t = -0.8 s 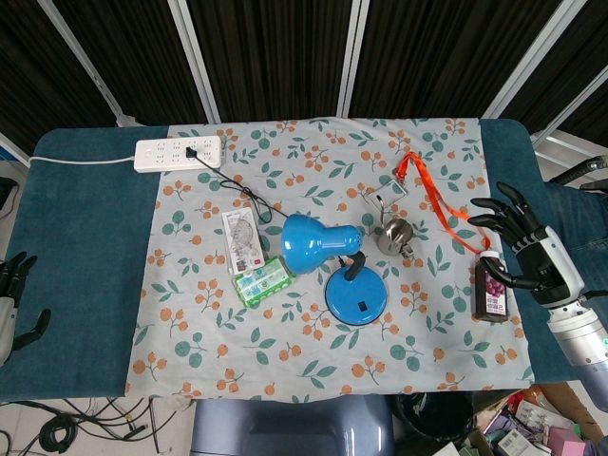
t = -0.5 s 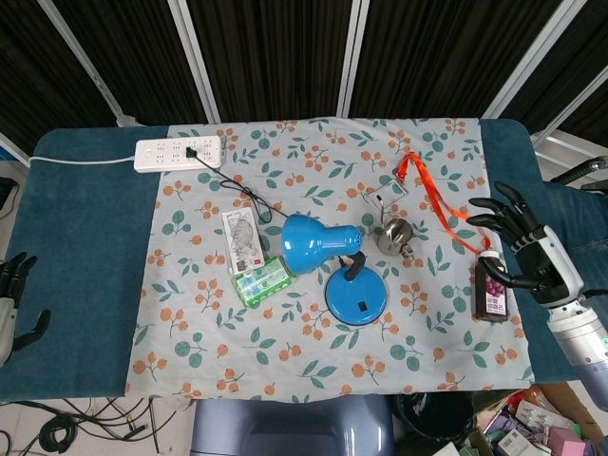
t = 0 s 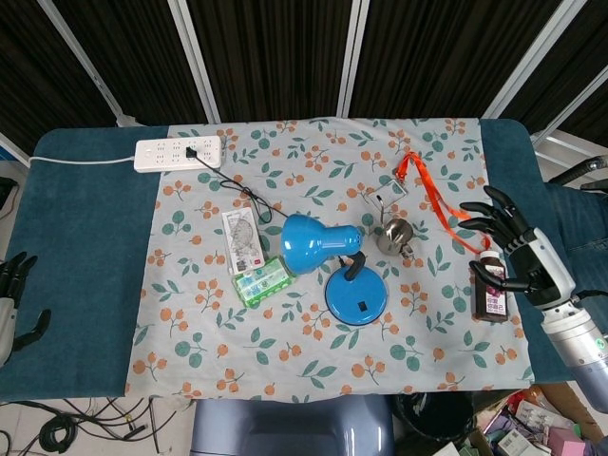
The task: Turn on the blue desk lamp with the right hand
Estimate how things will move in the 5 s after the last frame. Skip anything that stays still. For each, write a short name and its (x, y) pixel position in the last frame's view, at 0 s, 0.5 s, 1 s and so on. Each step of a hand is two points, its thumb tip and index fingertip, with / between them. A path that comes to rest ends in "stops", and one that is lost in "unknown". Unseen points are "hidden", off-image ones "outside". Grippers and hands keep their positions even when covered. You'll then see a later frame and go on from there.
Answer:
right robot hand: (471, 263)/(459, 224) (466, 271)/(456, 232) (463, 286)/(459, 240) (450, 313)/(441, 271) (411, 330)/(396, 294) (389, 333)/(372, 302) (383, 333)/(365, 305) stops

